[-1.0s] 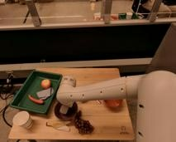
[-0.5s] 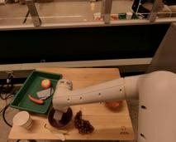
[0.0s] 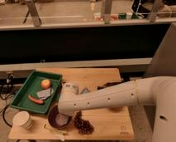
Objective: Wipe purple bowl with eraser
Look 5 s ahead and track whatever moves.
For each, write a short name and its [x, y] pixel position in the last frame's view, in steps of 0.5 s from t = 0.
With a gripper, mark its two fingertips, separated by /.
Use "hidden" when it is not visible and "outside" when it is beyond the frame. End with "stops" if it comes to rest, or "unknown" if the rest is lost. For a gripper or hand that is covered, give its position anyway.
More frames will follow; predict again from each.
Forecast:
grey eraser: [64, 119] [67, 117] [56, 120] [49, 126] [50, 124] [52, 123] [54, 122] [58, 125] [64, 123] [61, 123] [55, 126]
purple bowl: [60, 117] [62, 118] [60, 119] [54, 122] [56, 122] [57, 123] [58, 123] stops
banana: [56, 131] [55, 132] [54, 133] [51, 136] stops
white plastic spoon: [58, 136] [58, 137] [57, 138] [53, 140] stops
robot's right gripper: [65, 114]/[64, 114] [70, 112]/[69, 112] [58, 114]/[56, 114] [49, 121]/[48, 121] [61, 120]/[60, 120] [61, 115]/[59, 115] [54, 117]/[53, 117] [59, 120]/[58, 120] [65, 118]/[63, 118] [63, 115]/[62, 115] [54, 120]/[53, 120]

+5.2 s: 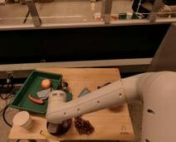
grey eraser: [53, 128] [54, 126] [55, 123] [56, 122] [56, 124] [61, 121] [57, 120] [57, 125] [60, 125] [64, 118] [62, 114]
purple bowl: [59, 123] [59, 124] [59, 124] [59, 124] [59, 124] [59, 124] [63, 122] [61, 123] stops
robot's right gripper: [54, 122]/[52, 122] [60, 122]/[59, 122] [64, 117]/[62, 117] [57, 117]/[55, 117] [57, 119]/[56, 119] [63, 116]/[62, 116] [59, 115]/[58, 115] [55, 121]/[53, 121] [64, 121]/[62, 120] [66, 113]/[65, 113] [65, 109]/[63, 109]

